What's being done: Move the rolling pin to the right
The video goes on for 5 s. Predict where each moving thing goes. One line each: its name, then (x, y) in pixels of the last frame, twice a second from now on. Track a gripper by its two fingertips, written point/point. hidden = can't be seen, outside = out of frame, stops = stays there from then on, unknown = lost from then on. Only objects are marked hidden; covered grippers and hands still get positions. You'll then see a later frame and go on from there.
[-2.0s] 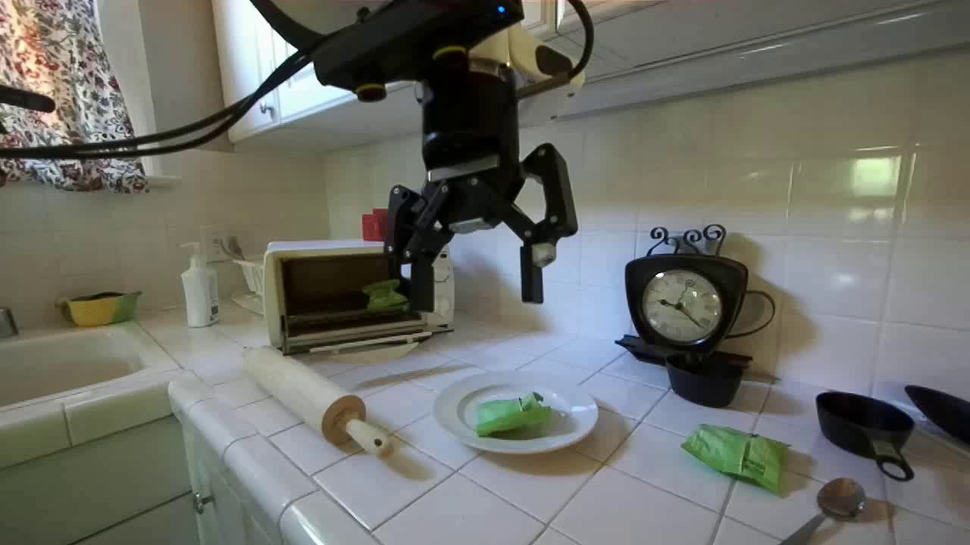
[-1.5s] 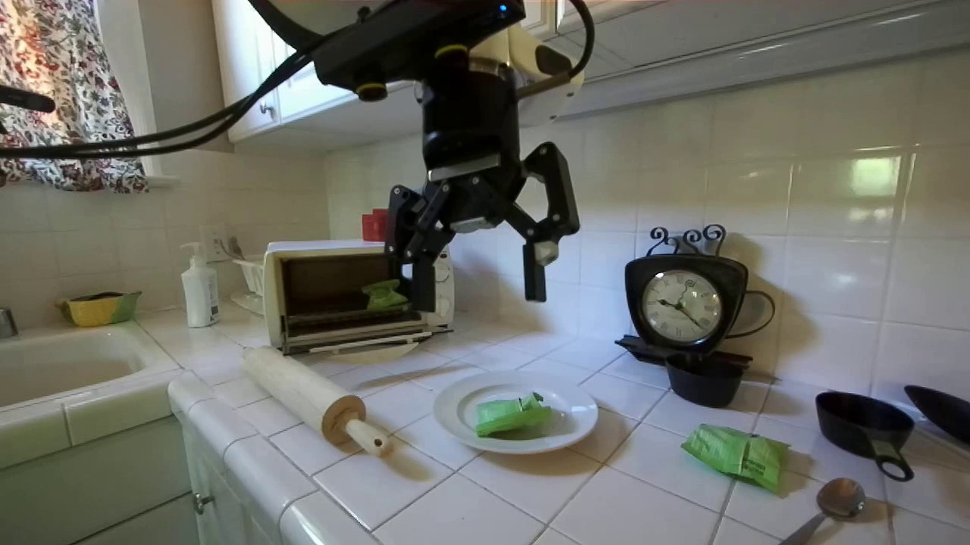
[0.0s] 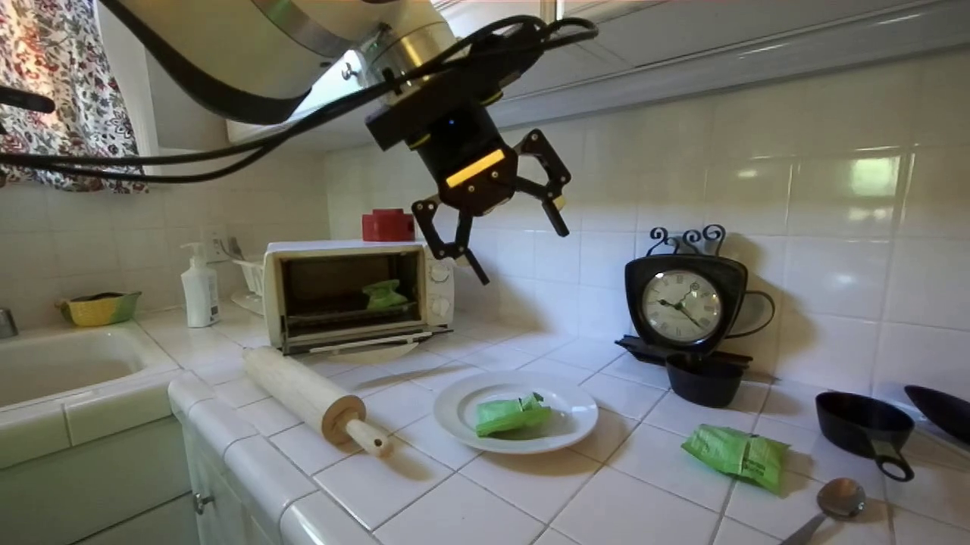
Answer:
gripper: (562, 235)/(491, 279) (539, 265)/(460, 293) (494, 271)/(422, 293) (426, 311)/(340, 310) (470, 347)/(383, 355) (476, 357)/(415, 381) (441, 360)/(385, 384) (431, 369)/(373, 393) (418, 379)/(359, 402) (382, 415)/(306, 440) (410, 417)/(330, 450)

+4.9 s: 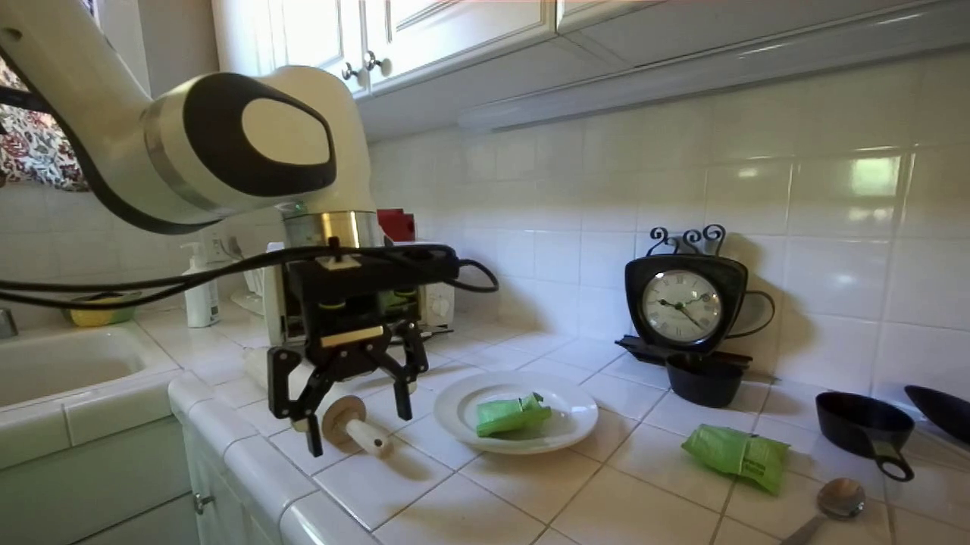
gripper: (404, 418)/(323, 450) (424, 415)/(348, 451) (426, 424)/(356, 460) (404, 414)/(339, 449) (400, 417)/(335, 451) (395, 438)/(328, 470) (395, 453)/(355, 472) (380, 461)/(377, 463) (383, 462)/(381, 463) (393, 453)/(352, 471) (396, 431)/(322, 462)

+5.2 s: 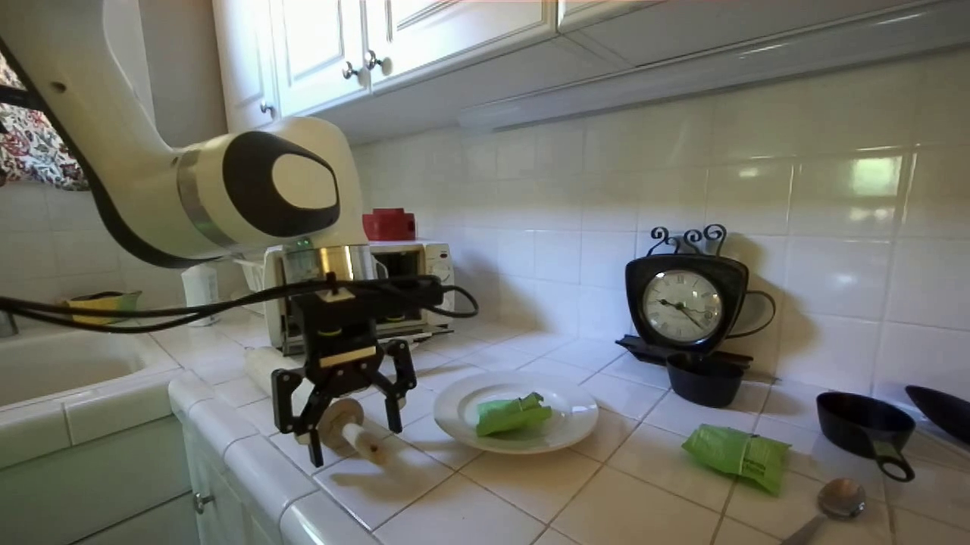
wooden rolling pin: (306, 397) (306, 397) (311, 395) (315, 404) (332, 408) (360, 407) (375, 417) (391, 442) (399, 466) (406, 473) (423, 488)
white plate: (515, 410) (515, 410) (515, 410) (515, 410) (515, 410) (515, 410) (515, 410) (515, 410) (515, 410) (517, 410) (537, 409)
gripper: (395, 431)/(323, 461) (387, 437)/(351, 453) (381, 435)/(362, 444) (375, 444)/(354, 454) (394, 448)/(370, 458) (416, 444)/(390, 454) (421, 459)/(392, 469) (444, 521)/(409, 528) outside outside outside

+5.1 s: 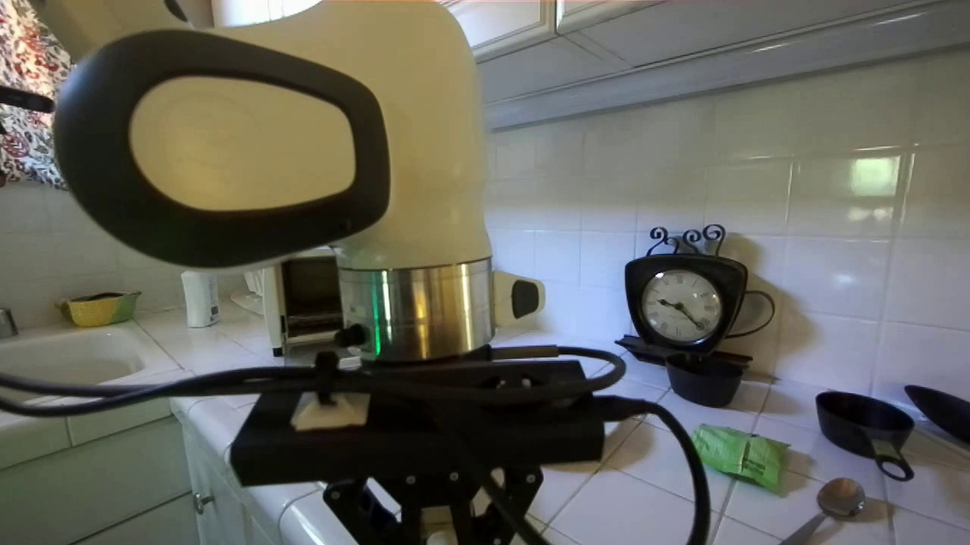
wooden rolling pin: (426, 490) (424, 474) (424, 451) (423, 452) (422, 461) (424, 470) stops
gripper: outside outside (467, 523)/(434, 532) (467, 518)/(433, 526) (460, 543)/outside outside (475, 520)/(400, 541) (470, 509)/(401, 526) (484, 495)/(381, 517) (479, 507)/(391, 521) (489, 526)/(399, 537)

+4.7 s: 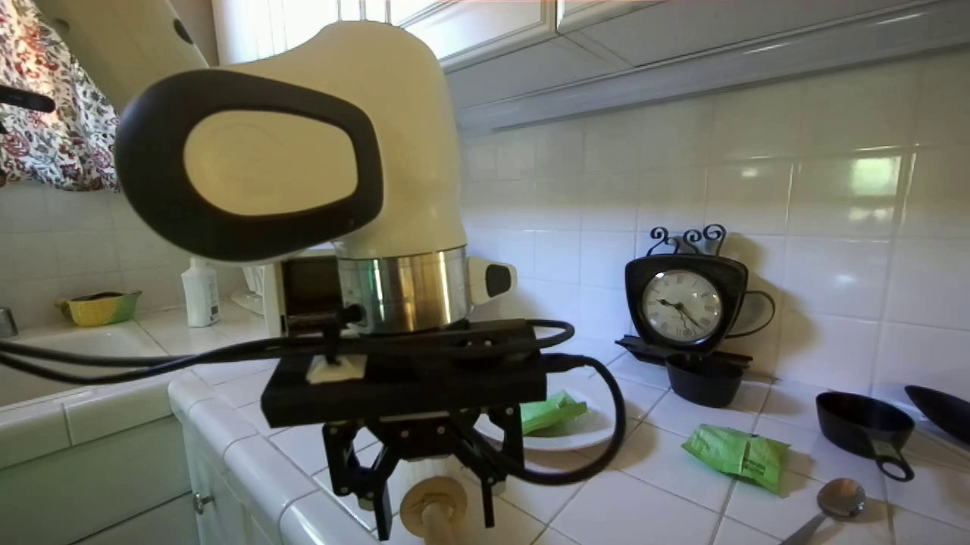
wooden rolling pin: (429, 474) (430, 474) (428, 468) (430, 458) (447, 421) (473, 401) (486, 400) (499, 401) (471, 426) (452, 438) (456, 434)
white plate: (544, 409) (544, 409) (544, 409) (544, 409) (553, 409) (575, 409) (593, 412) (612, 416) stops
green snack packet: (544, 412) (544, 412) (544, 412) (544, 412) (552, 412) (573, 413) (591, 417) (609, 420) stops
gripper: (487, 517)/(394, 529) (475, 530)/(412, 538) (450, 523)/(423, 527) (458, 511)/(430, 517) (478, 467)/(451, 474) (496, 434)/(470, 443) (514, 420)/(488, 430) (524, 429)/(498, 440) (485, 473)/(460, 482) (465, 494)/(442, 502) (474, 491)/(450, 499)

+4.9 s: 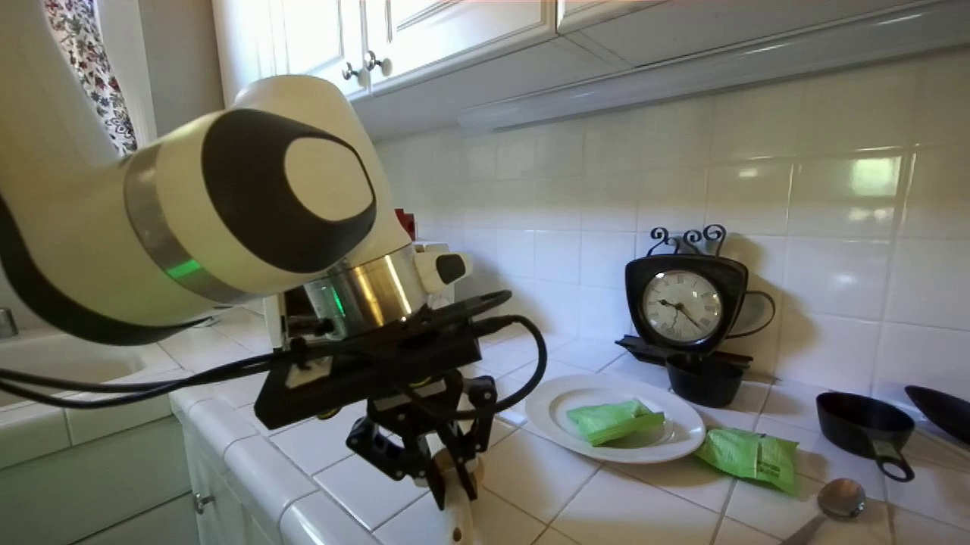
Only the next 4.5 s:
gripper: (471, 491)/(448, 499) (492, 494)/(469, 500) (486, 491)/(463, 498) (495, 491)/(472, 497) (488, 493)/(463, 500) (492, 529)/outside (489, 528)/outside (484, 478)/(412, 507) (462, 441)/(390, 477) (457, 395)/(386, 432)

